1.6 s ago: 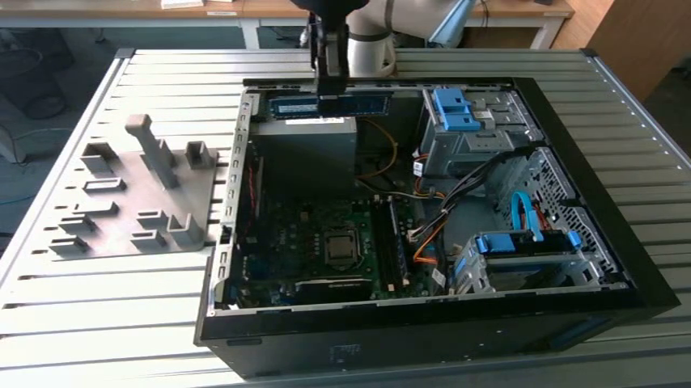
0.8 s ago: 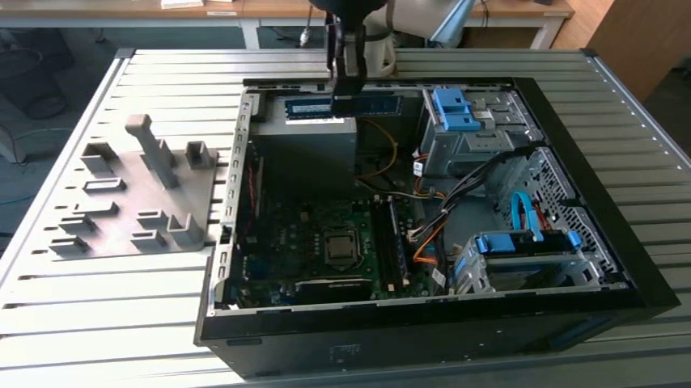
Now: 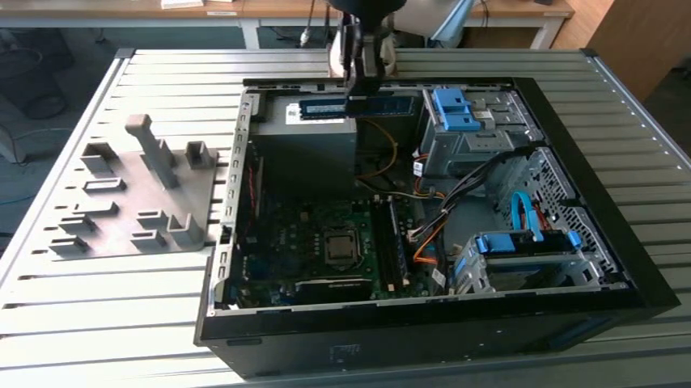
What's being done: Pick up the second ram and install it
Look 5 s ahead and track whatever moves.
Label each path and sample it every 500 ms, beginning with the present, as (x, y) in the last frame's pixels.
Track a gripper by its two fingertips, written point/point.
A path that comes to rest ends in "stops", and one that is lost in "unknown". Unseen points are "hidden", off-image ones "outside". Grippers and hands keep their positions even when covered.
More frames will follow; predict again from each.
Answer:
blue RAM stick: (356, 108) (363, 108) (369, 108) (369, 116) (369, 127) (369, 139) (369, 148) (369, 156) (370, 164) (372, 172) (372, 180)
gripper: (354, 109)/(354, 111) (363, 109)/(364, 111) (366, 109)/(366, 111) (366, 115)/(366, 118) (366, 129)/(366, 131) (366, 141)/(366, 143) (366, 150)/(367, 153) (366, 157)/(367, 159) (366, 166)/(367, 169) (366, 173)/(366, 176) (366, 180)/(366, 183)

